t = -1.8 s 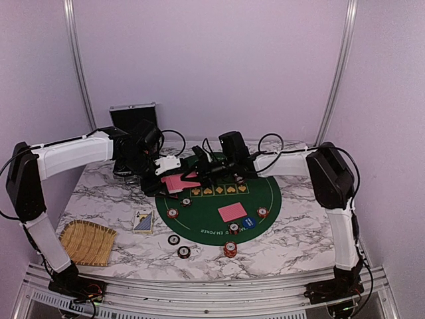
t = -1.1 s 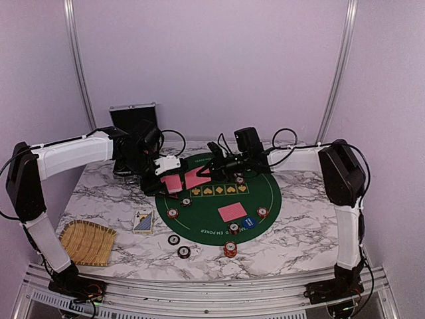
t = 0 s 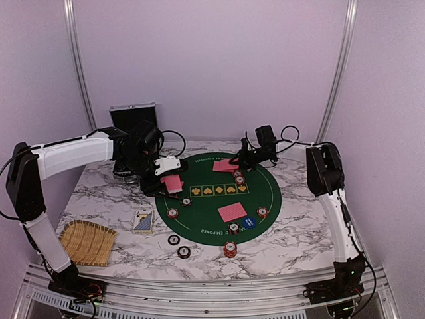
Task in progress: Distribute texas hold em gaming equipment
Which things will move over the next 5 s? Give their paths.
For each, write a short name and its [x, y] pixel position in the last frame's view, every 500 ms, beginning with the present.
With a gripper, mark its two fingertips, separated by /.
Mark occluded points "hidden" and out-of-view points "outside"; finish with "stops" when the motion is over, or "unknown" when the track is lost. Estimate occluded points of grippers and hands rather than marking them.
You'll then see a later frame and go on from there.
red-backed playing card: [171, 183] [171, 184] [171, 183] [172, 182] [173, 180] [173, 180] [174, 180] [175, 181] [178, 182] [179, 182] [186, 183]
robot's right gripper: [230, 163]/[233, 165] [234, 155]/[241, 159] [237, 149]/[250, 155] [213, 165]/[225, 173] [189, 177]/[198, 186] [179, 176]/[187, 186] [169, 179]/[177, 189] [167, 180]/[173, 189] [176, 180]/[181, 186] [182, 179]/[185, 181] [196, 182]/[196, 182]

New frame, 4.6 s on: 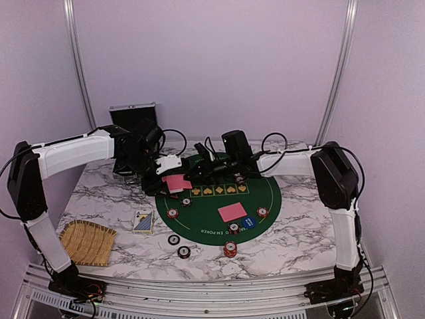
red-backed playing card: [179, 182] [193, 184] [220, 191] [233, 208] [235, 210] stops
robot's right gripper: [185, 178]/[187, 180] [200, 181]/[200, 181] [231, 188]/[231, 188] [242, 201]/[242, 201] [246, 203]/[251, 205] [232, 180]/[244, 185] [187, 179]/[196, 189] [178, 177]/[185, 188] [167, 179]/[174, 191] [170, 183]/[177, 194] [177, 182]/[183, 192]

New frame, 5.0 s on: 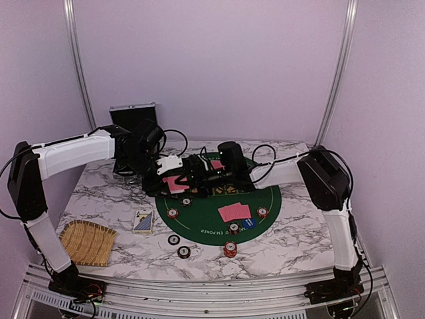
deck of red-backed cards: [173, 184] [173, 184] [171, 185] [166, 188] [162, 189] [158, 188] stops
red-backed queen card: [177, 183] [180, 183] [188, 178] [203, 164] [212, 156] hidden hidden hidden [200, 188] stops
red-backed black number card: hidden hidden [171, 184] [166, 186] [162, 188] [158, 187] stops
robot's left gripper: [167, 181]/[169, 196] [166, 181]/[169, 196] [165, 182]/[168, 198] [161, 186]/[163, 201] [154, 185]/[157, 201] [150, 185]/[153, 201] [148, 183]/[152, 199] stops
robot's right gripper: [177, 182]/[183, 192] [184, 182]/[187, 186] [192, 180]/[193, 182] [209, 162]/[209, 162] [208, 161]/[208, 161] [203, 168]/[203, 168] [197, 178]/[197, 178] [197, 196]/[200, 190] [193, 196]/[201, 184] [210, 172]/[220, 169] [206, 188]/[215, 188]

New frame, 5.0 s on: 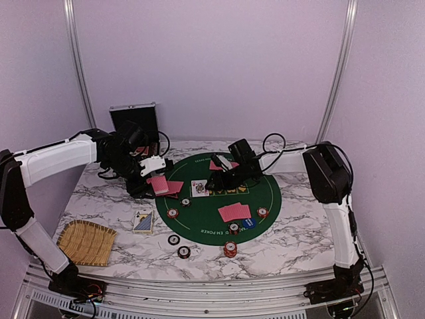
deck of red-backed cards: [158, 185] [158, 185] [159, 184] [162, 183] [167, 182] stops
red-backed black number card: [158, 183] [158, 183] [159, 183] [162, 182] [167, 181] [169, 182] [170, 181] [172, 182] [175, 183] [176, 183] [182, 179]
robot's left gripper: [151, 182]/[154, 197] [151, 182]/[154, 197] [151, 182]/[155, 197] [155, 181]/[158, 196] [161, 179]/[164, 195] stops
robot's right gripper: [206, 188]/[216, 187] [202, 188]/[211, 188] [198, 188]/[207, 189] [194, 174]/[206, 178] [176, 179]/[185, 187] [171, 178]/[179, 187] [163, 179]/[171, 190] [168, 181]/[175, 189] [176, 179]/[180, 184] [183, 181]/[184, 183] [191, 174]/[191, 174]

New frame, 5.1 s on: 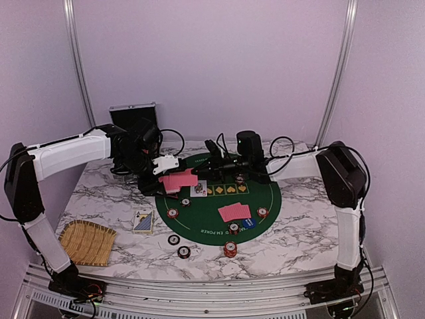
red-backed black number card: [183, 178] [205, 153] hidden hidden hidden hidden hidden [207, 188] stops
robot's left gripper: [163, 180]/[165, 196] [160, 184]/[162, 200] [156, 183]/[159, 199] [155, 184]/[158, 200] [155, 184]/[158, 200] [155, 184]/[158, 200] [155, 184]/[158, 200] [156, 184]/[158, 199] [157, 180]/[160, 195] stops
robot's right gripper: [193, 172]/[193, 172] [211, 148]/[211, 148] [213, 164]/[213, 164] [208, 175]/[208, 175] [204, 188]/[204, 188] [199, 196]/[205, 187] [202, 196]/[213, 183] [210, 158]/[230, 154] [194, 172]/[207, 177] [177, 181]/[188, 190] [172, 178]/[181, 189]

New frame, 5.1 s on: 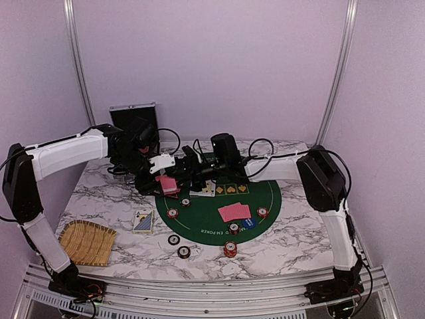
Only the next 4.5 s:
red-backed playing card: [166, 182] [167, 181] [169, 181] [171, 181] [174, 181] [183, 175] [206, 156] hidden hidden hidden
robot's right gripper: [168, 175]/[176, 186] [161, 180]/[168, 192] [163, 181]/[169, 190] [173, 179]/[178, 186] [181, 179]/[183, 182] [189, 171]/[189, 171] [214, 154]/[214, 154] [220, 155]/[220, 155] [221, 171]/[221, 171] [214, 182]/[215, 180]

